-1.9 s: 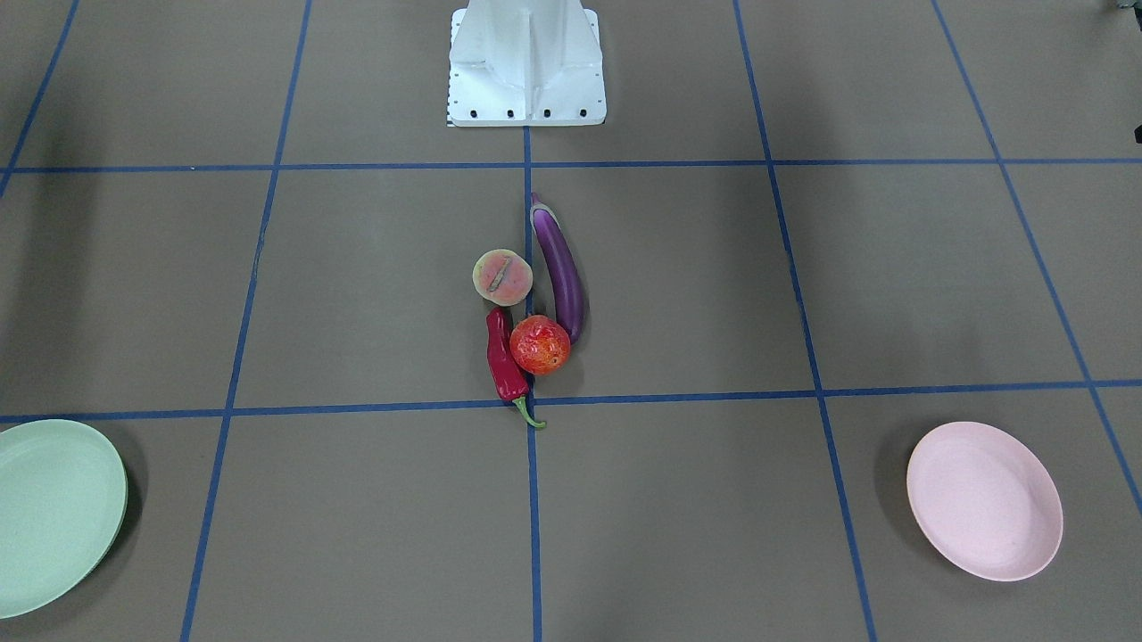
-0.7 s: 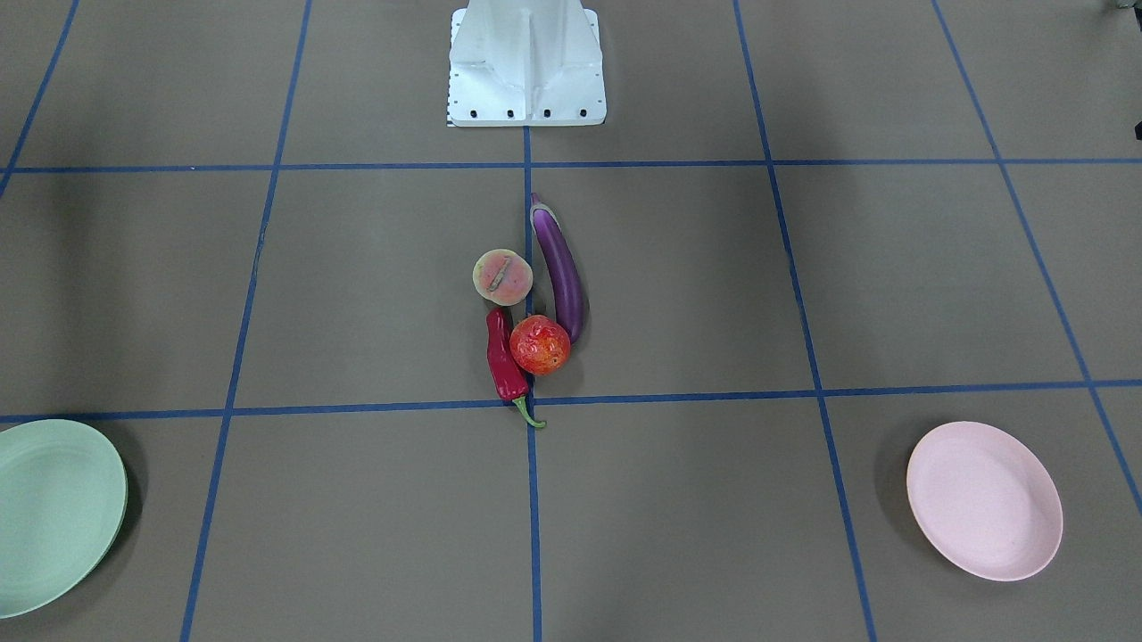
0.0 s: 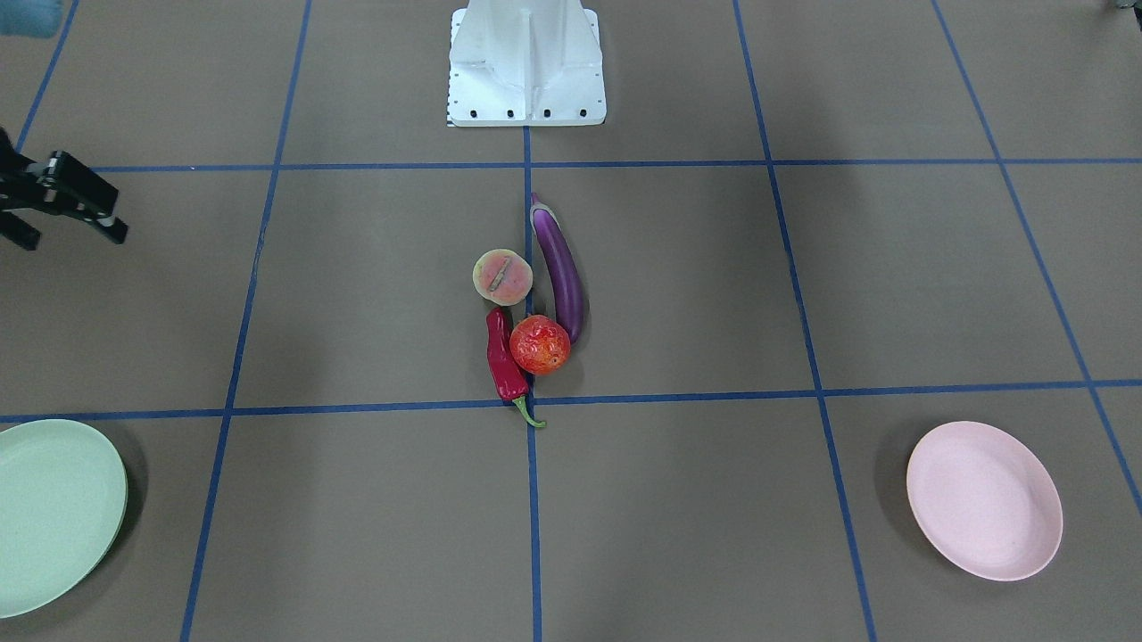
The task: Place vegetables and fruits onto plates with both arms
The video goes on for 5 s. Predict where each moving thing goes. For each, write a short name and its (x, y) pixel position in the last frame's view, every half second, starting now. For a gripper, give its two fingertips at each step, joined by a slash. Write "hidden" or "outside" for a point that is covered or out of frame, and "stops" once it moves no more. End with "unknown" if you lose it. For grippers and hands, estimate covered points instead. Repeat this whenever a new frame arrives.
peach: (503, 276) (503, 276) (503, 276) (503, 276) (494, 276) (481, 276) (468, 276) (340, 335) (167, 418) (43, 466) (18, 482)
robot's right gripper: (131, 238)/(51, 244) (332, 236)/(260, 229) (450, 253)/(385, 241) (511, 284)/(451, 271) (526, 285)/(467, 272) (530, 282)/(473, 270) (514, 279)/(455, 268) (398, 320)/(326, 318) (208, 406)/(126, 418) (68, 459)/outside (23, 465)/outside

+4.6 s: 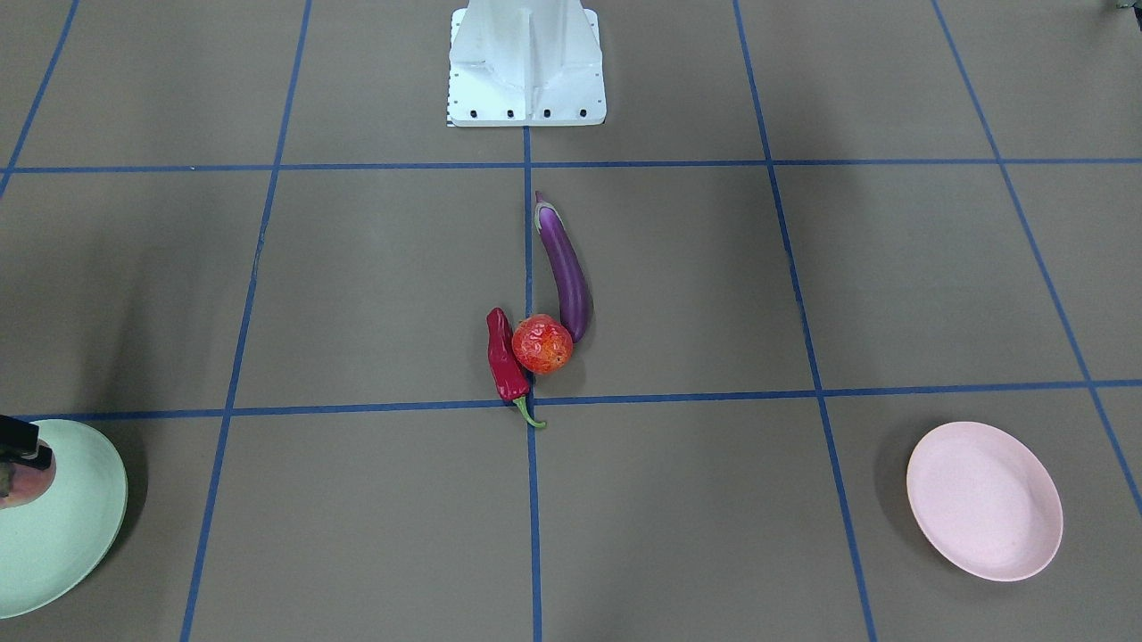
robot's right gripper: (46, 462)/outside (22, 466)/outside (34, 468)/outside (112, 447)/(33, 455) (343, 393)/(269, 387) (524, 347)/(454, 334) (592, 335)/(527, 318) (579, 346)/(514, 334) (574, 348)/(510, 339) (579, 340)/(518, 332) (581, 338)/(531, 333)

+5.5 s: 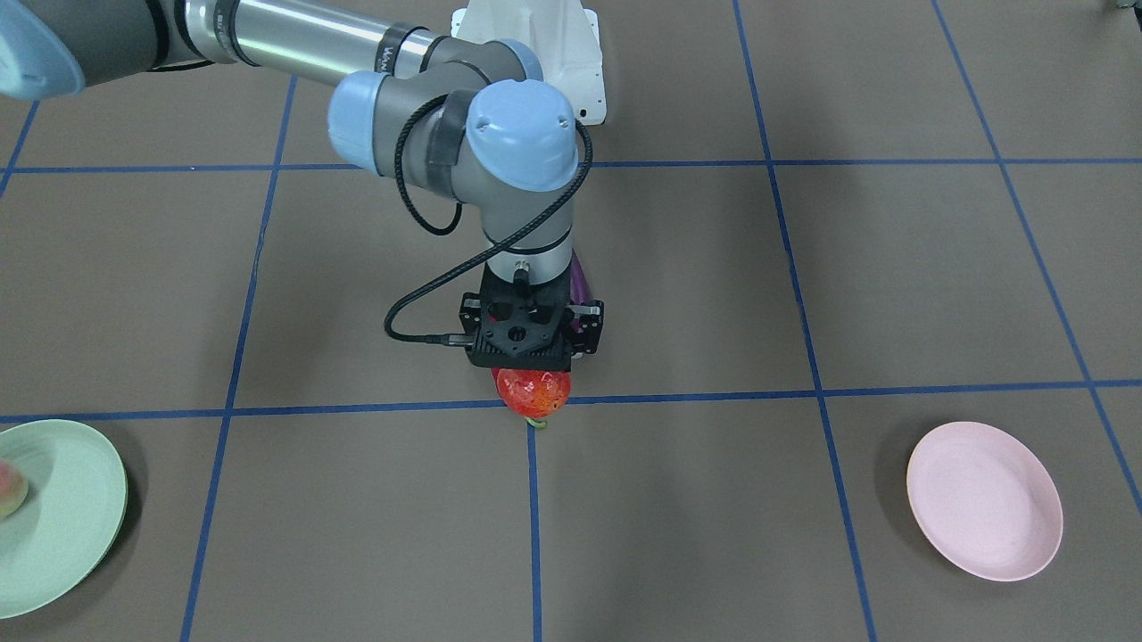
red pomegranate: (532, 385) (332, 438) (132, 491) (69, 503) (46, 503) (36, 503) stops
robot's left gripper: outside outside outside outside outside outside/(1111, 194) (1012, 241)/(947, 219) (828, 257)/(765, 246) (690, 283)/(628, 285) (621, 287)/(563, 295) (599, 284)/(542, 292)
robot's right gripper: (559, 367)/(501, 364) (369, 443)/(302, 453) (145, 474)/(78, 494) (63, 483)/outside (95, 478)/(13, 501) (157, 431)/(76, 447) (94, 351)/(13, 367) outside outside outside outside

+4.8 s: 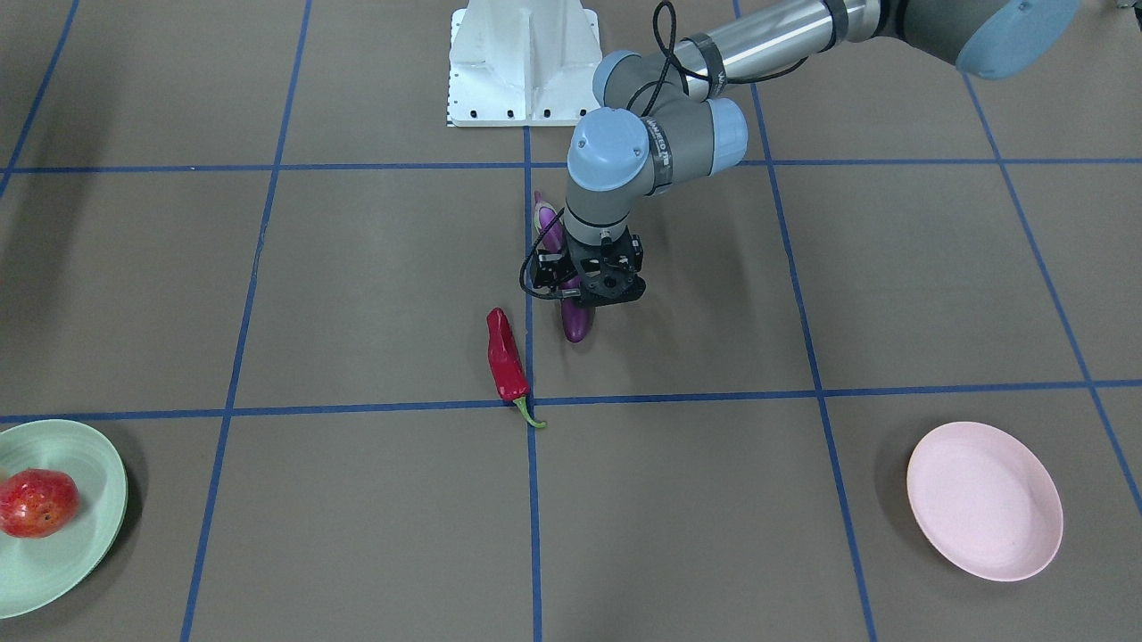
purple eggplant: (566, 269) (563, 273) (621, 303) (734, 358) (857, 413) (976, 459) (988, 461) (998, 462) (1004, 463) (1012, 466) (1012, 467)
robot's left gripper: (608, 285)/(551, 293) (584, 289)/(541, 295) (595, 319)/(569, 321) (695, 375)/(666, 373) (889, 458)/(859, 452) (998, 498)/(967, 490) (1050, 513)/(975, 498) (969, 500)/(891, 493) (736, 431)/(669, 438) (585, 364)/(520, 379) (529, 347)/(466, 365)

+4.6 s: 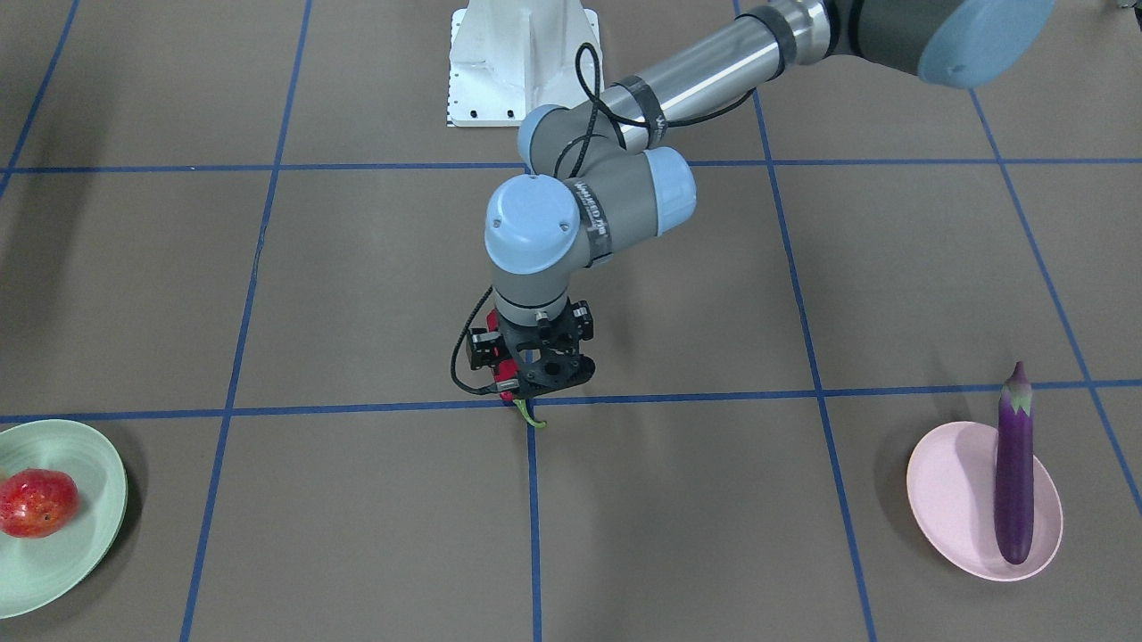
red chili pepper: (507, 364) (507, 364) (507, 364) (512, 371) (525, 388) (573, 414) (771, 477) (873, 498) (937, 501) (946, 501) (947, 501)
robot's left gripper: (562, 354)/(497, 370) (529, 348)/(466, 366) (532, 354)/(476, 367) (525, 355)/(475, 365) (510, 363)/(489, 367) (566, 397)/(542, 398) (770, 474)/(743, 470) (946, 496)/(918, 489) (1039, 499)/(964, 482) (1059, 500)/(975, 479) (1132, 400)/(1051, 382)

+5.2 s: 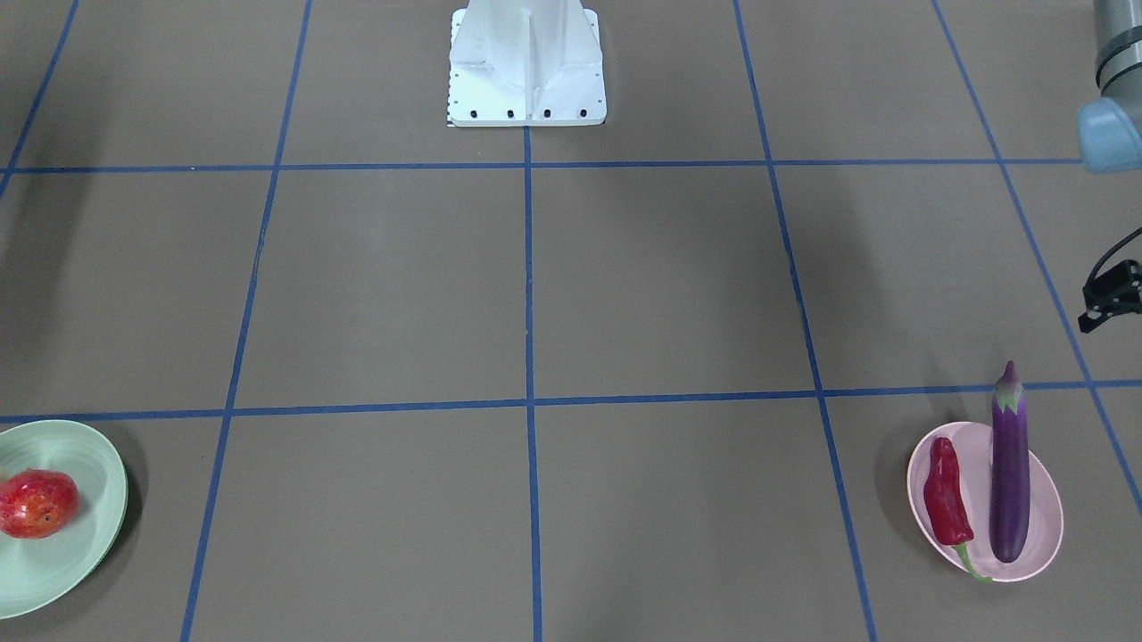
robot's left gripper: outside/(1087, 330) outside outside outside outside stops

